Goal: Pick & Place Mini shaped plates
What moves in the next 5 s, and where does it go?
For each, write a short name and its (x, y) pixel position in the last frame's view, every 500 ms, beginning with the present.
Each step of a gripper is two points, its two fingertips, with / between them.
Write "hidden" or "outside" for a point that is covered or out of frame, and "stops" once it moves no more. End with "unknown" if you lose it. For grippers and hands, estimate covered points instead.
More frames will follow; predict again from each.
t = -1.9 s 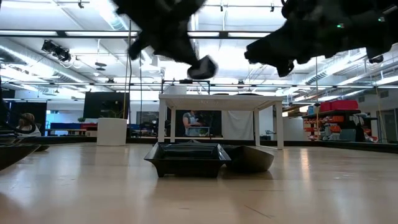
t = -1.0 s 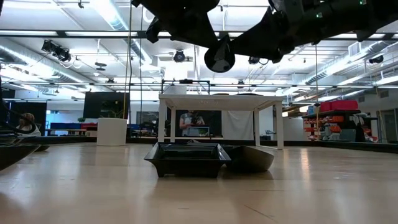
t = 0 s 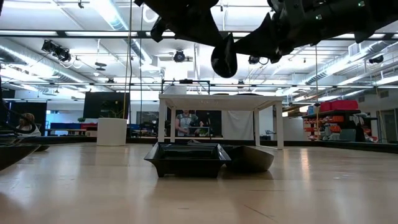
black teardrop mini dish: (225, 58) (225, 62) (223, 72) (219, 89) (220, 94) stops
black square mini dish: hidden hidden hidden hidden hidden hidden hidden hidden hidden (181, 98) (189, 61)
black square footed plate: (204, 149) (204, 149) (204, 149) (204, 149) (204, 149) (204, 149) (204, 149) (202, 145) (201, 142) (202, 142) (212, 151)
robot's left gripper: (221, 42)/(223, 41) (207, 26)/(218, 23) (199, 30)/(210, 25) (200, 31)/(210, 26) (200, 31)/(210, 26) (196, 34)/(207, 29) (165, 97)/(171, 97) (172, 148)/(174, 153) (174, 151)/(174, 152) (179, 79)/(179, 79) (188, 64)/(188, 65)
robot's right gripper: (231, 50)/(231, 51) (230, 56)/(230, 56) (228, 71)/(228, 71) (226, 86)/(226, 87) (223, 76)/(229, 81) (224, 53)/(225, 60) (283, 83)/(275, 89) (270, 67)/(264, 73) stops

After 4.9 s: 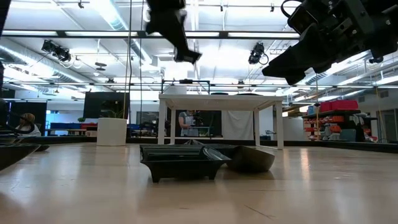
black square mini dish: (188, 57) (195, 80) (196, 88) (194, 92) hidden hidden hidden hidden hidden (195, 95) (195, 95)
robot's left gripper: (187, 55)/(187, 55) (197, 76)/(197, 76) (197, 84)/(198, 84) (193, 90)/(193, 91) (193, 84)/(196, 85) (197, 93)/(199, 95) (186, 98)/(188, 101) (186, 97)/(187, 99) (192, 96)/(192, 97) stops
robot's right gripper: (270, 66)/(264, 73) (270, 65)/(264, 72) (269, 64)/(263, 71) (269, 62)/(263, 69) (268, 61)/(262, 69) (267, 57)/(261, 65) stops

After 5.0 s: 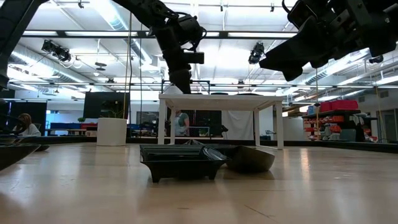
robot's left gripper: (190, 95)/(190, 97) (188, 96)/(189, 97) (188, 92)/(189, 93) (170, 75)/(171, 75) (181, 56)/(183, 56) (39, 91)/(40, 91) outside outside outside outside outside
robot's right gripper: (267, 58)/(261, 65) (267, 58)/(261, 65) (265, 60)/(260, 67) (265, 62)/(260, 68) (269, 67)/(264, 75) (263, 67)/(257, 75) (261, 63)/(255, 71) (259, 58)/(253, 66) stops

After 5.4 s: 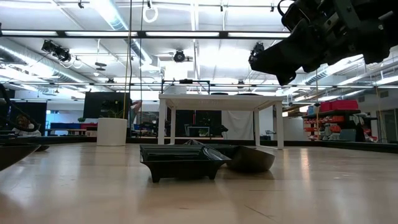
black boat-shaped dish: hidden (102, 79) (194, 102) (259, 129) (269, 145) (272, 150) (273, 150) (277, 150) (278, 150) (282, 150) (262, 82)
robot's left gripper: outside (19, 92)/(18, 92) (242, 57)/(242, 57) (258, 119)/(258, 119) (260, 110)/(257, 114) (171, 93)/(171, 92) (179, 77)/(180, 78) (183, 76)/(184, 77) stops
robot's right gripper: (258, 60)/(253, 67) (258, 59)/(253, 66) (314, 37)/(302, 47) (335, 51)/(324, 60) (314, 71)/(305, 79) (270, 119)/(266, 121) (271, 140)/(265, 141) (278, 143)/(276, 144) (280, 142)/(276, 144) (283, 146)/(281, 147) (267, 83)/(267, 83)

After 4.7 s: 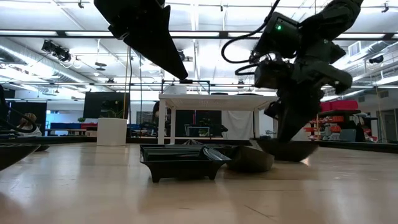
black boat-shaped dish: (285, 150) (247, 36) (247, 60) (247, 83) (248, 94) stops
robot's left gripper: (184, 76)/(185, 77) (186, 74)/(188, 74) (193, 75)/(196, 76) (197, 73)/(199, 72) (197, 73)/(199, 72) (197, 73)/(200, 72) (189, 82)/(194, 79) (172, 141)/(186, 138) (184, 142)/(191, 140) (181, 145)/(193, 141) (185, 153)/(194, 151)
robot's right gripper: (282, 143)/(282, 144) (260, 42)/(260, 42) (256, 74)/(256, 74) (258, 88)/(259, 88) (253, 83)/(257, 86) (249, 51)/(249, 58) (308, 72)/(296, 84) (292, 48)/(281, 60) (292, 48)/(281, 59) (292, 48)/(281, 60) (293, 51)/(282, 62)

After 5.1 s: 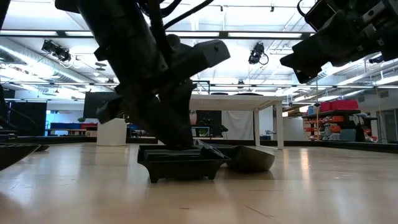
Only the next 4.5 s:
black square footed plate: (182, 164) (161, 132) (177, 153) stops
black teardrop mini dish: (195, 148) (180, 99) (199, 72) (218, 76) (219, 91) stops
robot's left gripper: (185, 152)/(191, 151) (179, 90)/(179, 90) (197, 74)/(197, 74) (223, 66)/(223, 65) (219, 88)/(220, 88) (217, 90)/(219, 89) (203, 87)/(206, 86) (189, 74)/(190, 75) (182, 141)/(194, 136) (193, 149)/(205, 143)
robot's right gripper: (293, 51)/(282, 63) (294, 53)/(282, 64) (294, 54)/(283, 65) (286, 57)/(278, 67) (286, 56)/(278, 67) (286, 56)/(278, 67) (286, 56)/(278, 67) (287, 57)/(278, 68) (284, 50)/(276, 61) (283, 50)/(275, 61)

